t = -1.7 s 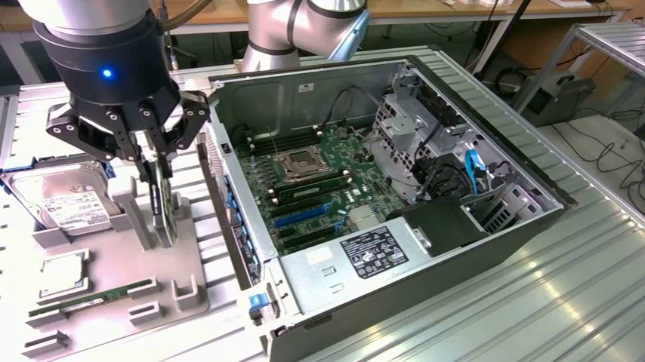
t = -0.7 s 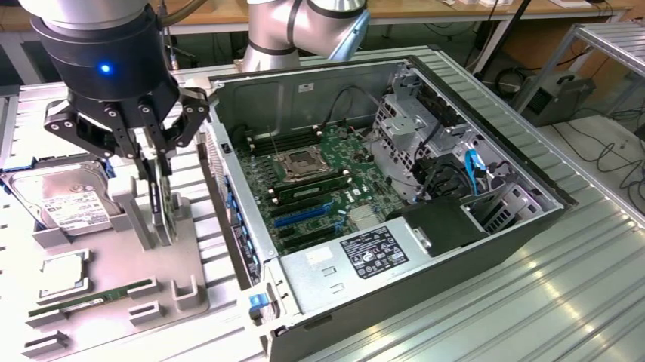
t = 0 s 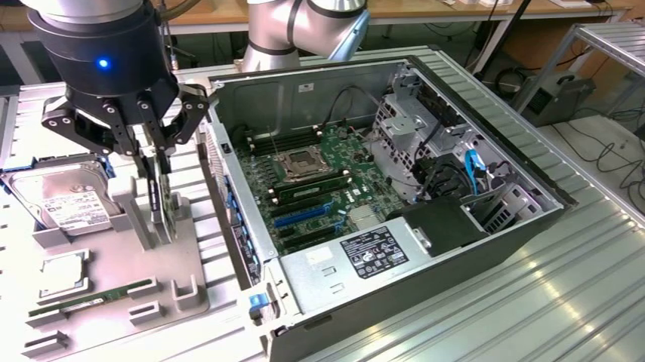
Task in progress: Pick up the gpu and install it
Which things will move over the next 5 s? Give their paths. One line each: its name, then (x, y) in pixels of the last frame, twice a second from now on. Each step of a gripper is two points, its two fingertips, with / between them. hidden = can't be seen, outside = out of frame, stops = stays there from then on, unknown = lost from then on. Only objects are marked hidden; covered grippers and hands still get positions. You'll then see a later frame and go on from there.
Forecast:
graphics card: (159, 189) (158, 188) (158, 186) (158, 185) (157, 184) (157, 182) (156, 181) (156, 179) (155, 176) (155, 174) (154, 171)
gripper: (165, 168)/(148, 171) (164, 167)/(148, 169) (164, 165)/(147, 168) (163, 164)/(147, 166) (163, 163)/(146, 166) (163, 161)/(146, 164) (162, 160)/(145, 163) (162, 159)/(145, 162) (161, 156)/(144, 159) (160, 153)/(143, 156) (160, 151)/(142, 154)

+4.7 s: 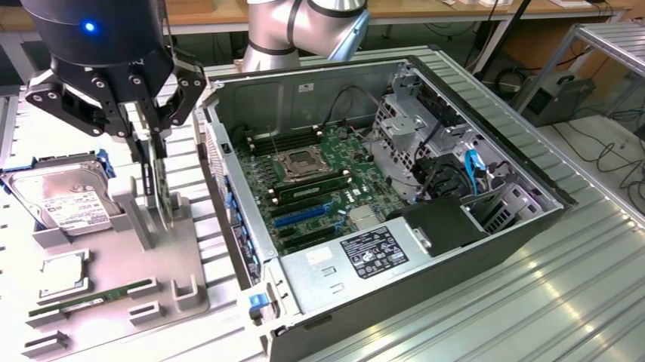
graphics card: (154, 173) (153, 170) (153, 167) (152, 165) (152, 163) (152, 161) (156, 160) (163, 159) (170, 157) (176, 156) (182, 155)
gripper: (160, 152)/(143, 155) (159, 150)/(142, 152) (158, 147)/(141, 150) (158, 145)/(140, 147) (157, 142)/(139, 144) (157, 142)/(139, 144) (162, 141)/(144, 143) (168, 140)/(150, 142) (175, 138)/(158, 141) (182, 137)/(165, 140) (189, 136)/(172, 138)

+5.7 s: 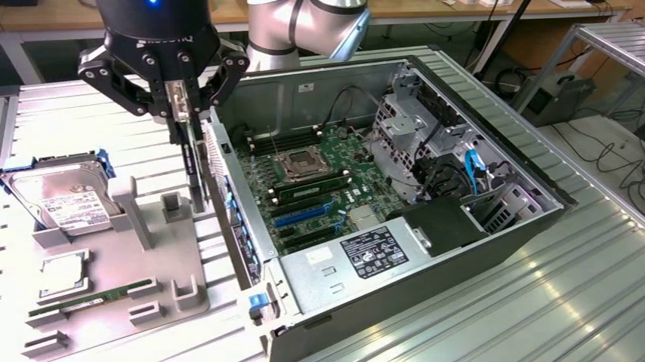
graphics card: (190, 154) (195, 153) (200, 153) (207, 152) (215, 151) (223, 150) (231, 149) (238, 149) (246, 148) (257, 148) (268, 148)
gripper: (196, 135)/(179, 137) (201, 134)/(184, 137) (206, 134)/(189, 136) (212, 133)/(196, 135) (219, 131)/(204, 134) (227, 130)/(211, 132) (234, 129)/(218, 131) (241, 128)/(226, 130) (248, 127)/(233, 129) (257, 126)/(243, 128) (268, 125)/(254, 127)

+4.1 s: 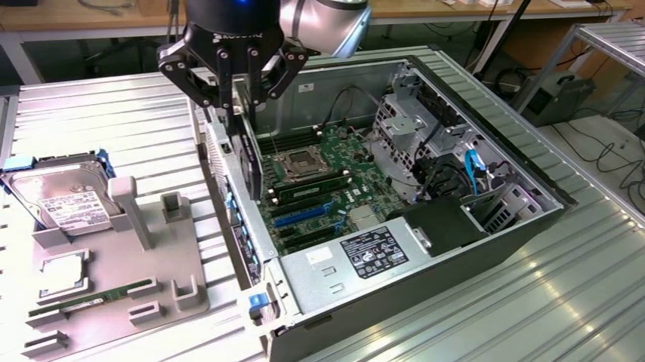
graphics card: (248, 148) (259, 148) (270, 148) (278, 148) (287, 148) (297, 149) (308, 150) (321, 151) (330, 151) (340, 151) (349, 152)
gripper: (250, 127)/(234, 129) (260, 126)/(245, 128) (270, 125)/(256, 127) (279, 126)/(265, 128) (289, 126)/(275, 128) (298, 127)/(285, 129) (312, 129)/(299, 131) (321, 130)/(309, 132) (330, 131)/(319, 133) (340, 131)/(329, 133) (349, 131)/(338, 133)

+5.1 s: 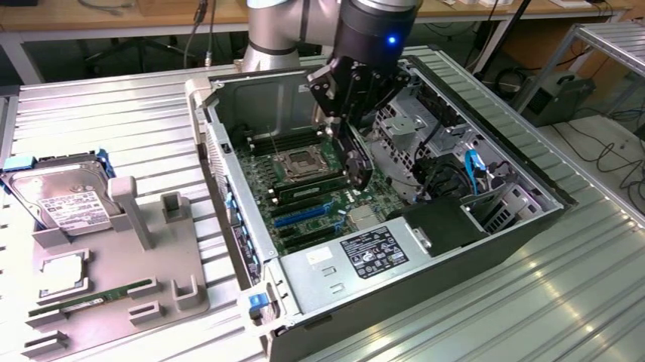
graphics card: (351, 152) (358, 152) (365, 152) (369, 152) stops
gripper: (351, 132)/(340, 133) (359, 132)/(348, 134) (366, 132)/(356, 134) stops

